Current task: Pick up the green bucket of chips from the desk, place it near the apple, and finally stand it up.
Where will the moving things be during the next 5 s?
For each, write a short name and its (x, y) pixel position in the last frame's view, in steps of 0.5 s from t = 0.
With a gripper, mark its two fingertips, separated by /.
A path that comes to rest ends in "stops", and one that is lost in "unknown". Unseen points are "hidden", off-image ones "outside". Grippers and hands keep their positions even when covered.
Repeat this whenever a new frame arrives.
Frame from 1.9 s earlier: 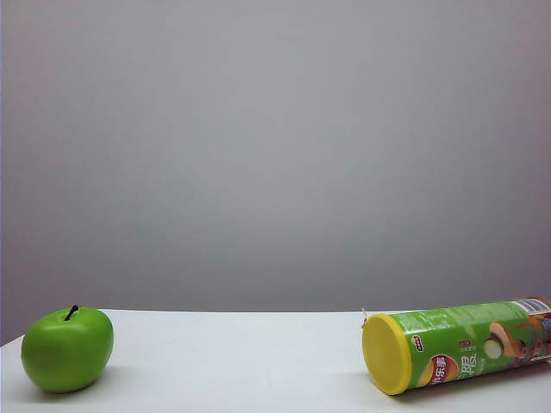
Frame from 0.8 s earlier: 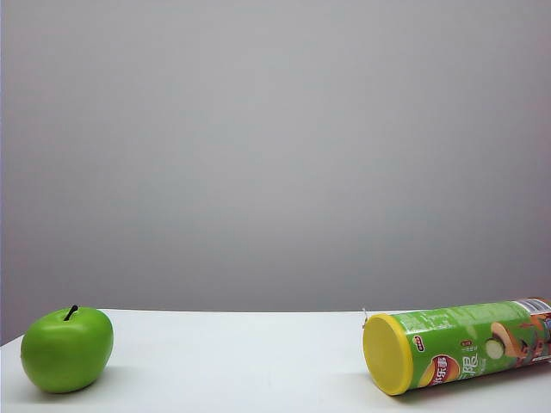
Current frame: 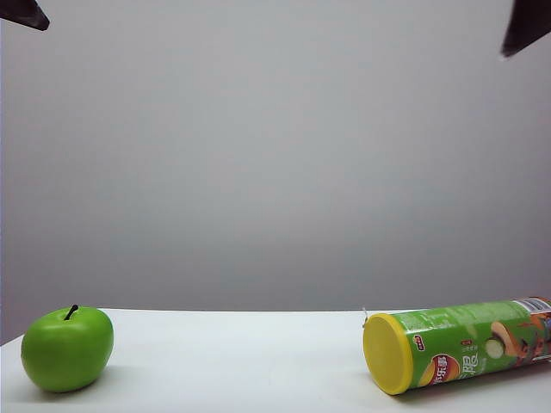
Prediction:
green chips can with yellow lid: (461, 345) (461, 345) (461, 345) (461, 345) (463, 346) (463, 345) (397, 271) (322, 178) (257, 158) (219, 216) (198, 212)
robot's left gripper: (49, 29)/(49, 28) (59, 28)/(60, 28) (69, 42)/(70, 42) (86, 57)/(87, 57) (92, 50)/(93, 50) (92, 51)/(92, 50) (92, 51)/(92, 50) (87, 51)/(88, 51) (96, 41)/(99, 38) (95, 36)/(98, 34) (95, 35)/(98, 33)
robot's right gripper: (507, 52)/(508, 52) (481, 171)/(481, 171) (516, 218)/(480, 210) (451, 271)/(422, 259) (454, 341)/(420, 324) (457, 387)/(420, 364) (377, 328)/(371, 320) (272, 127)/(274, 139) (220, 126)/(220, 135) (191, 166)/(205, 172) (172, 166)/(194, 178)

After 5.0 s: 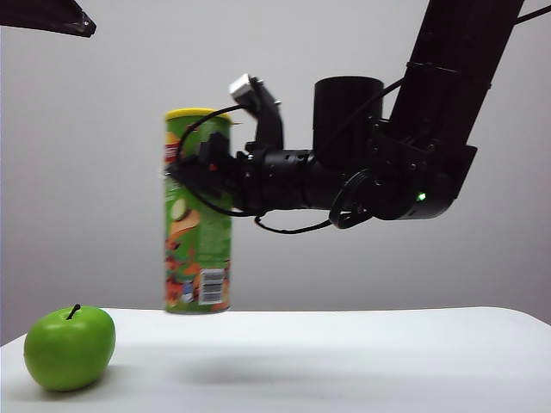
green chips can with yellow lid: (198, 211) (200, 241) (200, 261) (194, 272) (181, 275) (176, 276) stops
robot's left gripper: (95, 35)/(98, 33) (95, 36)/(98, 33) (62, 24)/(68, 17) outside outside outside outside outside outside outside outside
robot's right gripper: (169, 167)/(192, 178) (165, 198)/(191, 206) (157, 225)/(185, 231) (161, 229)/(190, 235) (146, 232)/(176, 239) (140, 234)/(180, 243) (129, 255)/(186, 266) (173, 263)/(232, 276) (304, 95)/(305, 97) outside outside

